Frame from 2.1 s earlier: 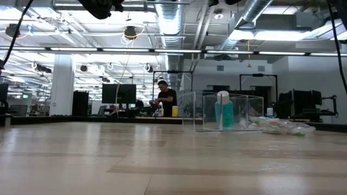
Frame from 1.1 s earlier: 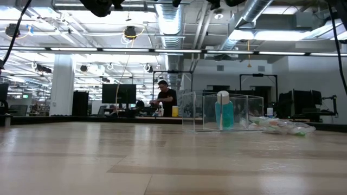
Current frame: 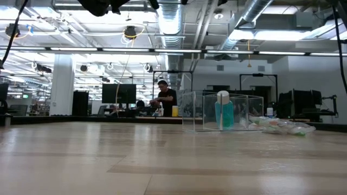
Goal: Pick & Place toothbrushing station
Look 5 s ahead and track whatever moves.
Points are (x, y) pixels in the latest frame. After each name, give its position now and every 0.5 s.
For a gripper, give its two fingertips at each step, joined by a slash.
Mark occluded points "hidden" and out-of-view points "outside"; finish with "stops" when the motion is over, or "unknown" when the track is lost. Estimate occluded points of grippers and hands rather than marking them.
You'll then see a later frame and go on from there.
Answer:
teal mouthwash bottle with white cap: hidden hidden hidden hidden hidden hidden hidden hidden hidden (159, 1) (162, 38)
robot's left gripper: outside outside outside outside outside outside outside outside outside outside (149, 12)/(148, 4)
robot's right gripper: outside outside outside outside outside outside outside outside outside outside (167, 44)/(167, 46)

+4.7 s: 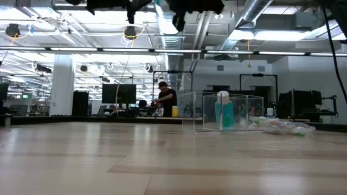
teal mouthwash bottle with white cap: (159, 1) (164, 63) (164, 106) (146, 118) (135, 123) (135, 123) (135, 123) (137, 123) (141, 103) (151, 53) hidden
robot's left gripper: (151, 0)/outside (150, 24)/(150, 15) (153, 35)/(154, 26) (154, 32)/(154, 23) (134, 69)/(133, 63) (124, 105)/(119, 104) (137, 104)/(131, 106) (135, 120)/(128, 123) (133, 126)/(128, 128) (149, 68)/(150, 67) (146, 8)/(146, 5)
robot's right gripper: (162, 4)/(162, 6) (166, 65)/(166, 67) (165, 104)/(166, 106) (157, 86)/(160, 98) (157, 75)/(159, 86) (161, 26)/(161, 38) outside outside outside outside outside

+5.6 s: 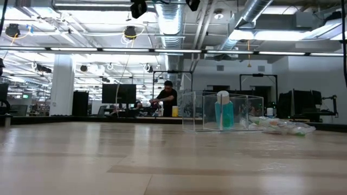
teal mouthwash bottle with white cap: hidden hidden hidden hidden hidden hidden hidden hidden hidden (175, 3) (197, 14)
robot's left gripper: outside outside outside outside outside outside outside outside outside (165, 7)/outside (160, 16)/(161, 8)
robot's right gripper: outside outside outside outside outside outside outside outside outside outside (204, 12)/(203, 18)

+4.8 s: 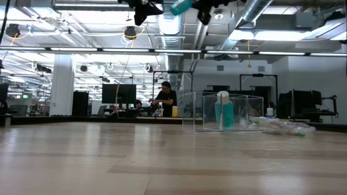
teal mouthwash bottle with white cap: (184, 5) (212, 25) (213, 40) (226, 59) (220, 76) (222, 90) (218, 95) (217, 105) (214, 108) stops
teal mouthwash bottle with white cap: (224, 111) (224, 111) (224, 111) (224, 111) (224, 111) (222, 111) (217, 110) (219, 110) stops
clear acrylic organizer: (222, 112) (222, 112) (222, 112) (222, 112) (222, 112) (220, 112) (215, 112) stops
robot's left gripper: (162, 13)/(162, 3) (160, 16)/(160, 9) (160, 16)/(160, 9) (160, 16)/(160, 9) (159, 27)/(160, 20) (160, 32)/(161, 25) stops
robot's right gripper: outside/(189, 5) (214, 17)/(213, 23) (212, 29)/(212, 35) (225, 49)/(227, 55) (218, 67)/(219, 71) (219, 80)/(221, 84) (218, 82)/(219, 85) (216, 95)/(218, 98) (214, 96)/(216, 99) (211, 90)/(214, 95) (211, 86)/(214, 92)

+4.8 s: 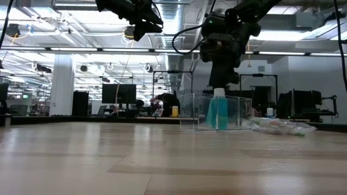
robot's left gripper: (162, 31)/(162, 24) (162, 31)/(163, 24) (168, 16)/(168, 10) outside outside outside outside outside outside stops
robot's right gripper: (210, 85)/(213, 91) (211, 85)/(214, 91) (192, 43)/(195, 50) outside outside (258, 10)/(262, 15) (282, 83)/(292, 89) (286, 101)/(296, 106) (297, 117)/(309, 121) (294, 127)/(306, 131) (289, 125)/(293, 126)

